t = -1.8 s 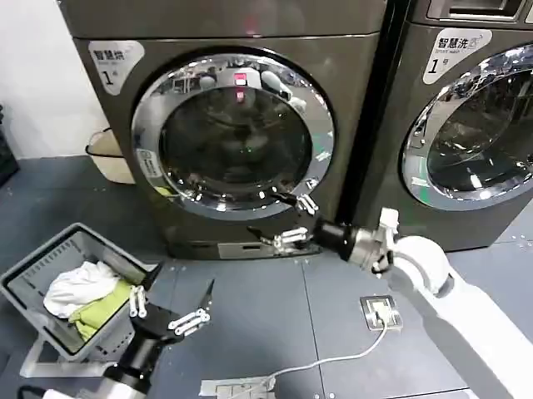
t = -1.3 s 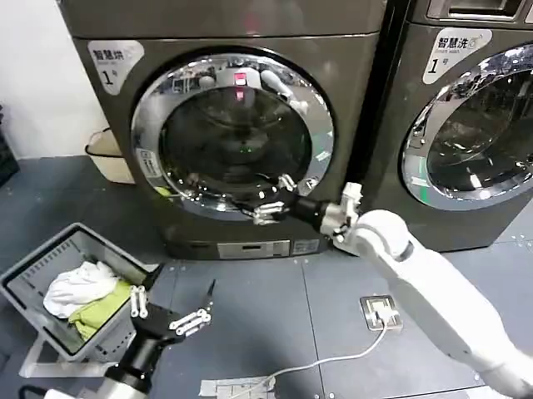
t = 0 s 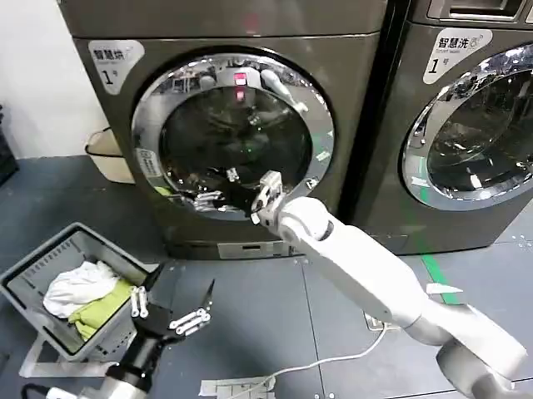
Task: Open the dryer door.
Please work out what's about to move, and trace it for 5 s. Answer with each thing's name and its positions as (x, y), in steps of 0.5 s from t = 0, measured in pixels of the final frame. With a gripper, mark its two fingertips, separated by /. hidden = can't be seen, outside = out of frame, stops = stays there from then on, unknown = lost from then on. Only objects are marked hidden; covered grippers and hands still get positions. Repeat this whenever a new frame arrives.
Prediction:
round chrome and glass dryer door: (233, 136) (233, 136) (233, 136) (233, 136) (233, 136) (235, 136) (239, 134) (236, 135) (228, 141) (224, 151) (229, 165)
left gripper: (164, 263)/(214, 278) (165, 263)/(215, 279) (165, 263)/(215, 279) (166, 263)/(216, 279) (165, 262)/(215, 278) (165, 262)/(215, 278) (166, 262)/(215, 279) (166, 263)/(215, 279) (161, 262)/(211, 278) (154, 261)/(204, 276) (140, 262)/(188, 276)
right gripper: (177, 192)/(207, 169) (168, 189)/(197, 166) (158, 186)/(187, 163) (148, 183)/(177, 161) (138, 179)/(167, 159) (136, 178)/(164, 159) (146, 182)/(170, 161) (140, 188)/(164, 164) (125, 203)/(155, 174) (119, 224)/(154, 189) (151, 257)/(167, 211)

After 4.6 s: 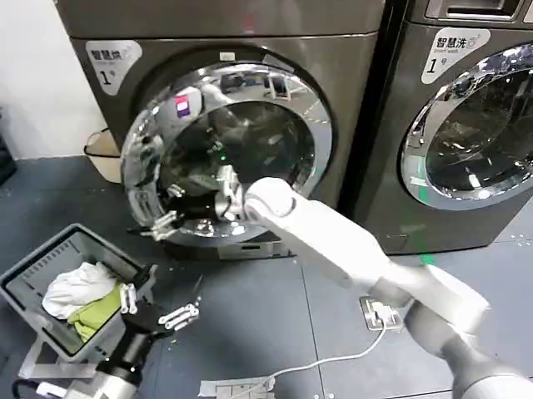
round chrome and glass dryer door: (227, 155) (229, 168) (239, 180) (254, 192) (271, 204) (289, 213) (299, 216) (303, 217) (357, 222) (398, 221) (419, 212)
left gripper: (152, 262)/(202, 274) (137, 263)/(185, 276) (109, 271)/(160, 288) (105, 249)/(155, 266) (129, 225)/(172, 249) (180, 214)/(215, 244) (217, 199)/(241, 239) (257, 193)/(278, 238) (298, 192)/(322, 234) (330, 188)/(355, 229) (359, 184)/(386, 225)
right gripper: (126, 231)/(157, 194) (157, 263)/(170, 215) (182, 293)/(185, 225) (218, 318)/(209, 239) (258, 336)/(241, 251) (306, 321)/(294, 253) (363, 244)/(361, 194) (427, 231)/(444, 184) outside outside outside

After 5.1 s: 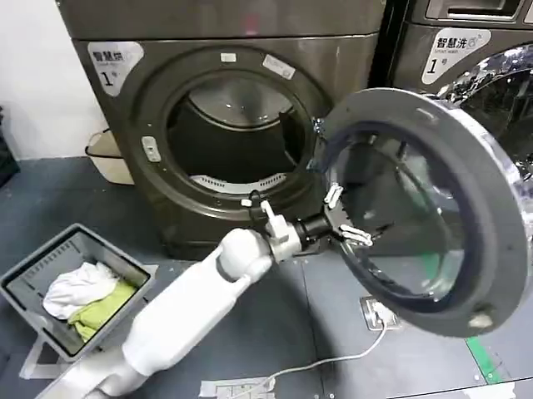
round chrome and glass dryer door: (423, 209) (432, 191) (433, 186) stops
left gripper: (366, 183)/(393, 224) (391, 180)/(418, 222) (396, 178)/(422, 218) (366, 196)/(391, 238) (281, 213)/(308, 252) (161, 232)/(197, 249) (95, 260)/(127, 258) (73, 291)/(89, 281) (70, 296)/(81, 286) (73, 290)/(80, 286) (73, 287)/(79, 285)

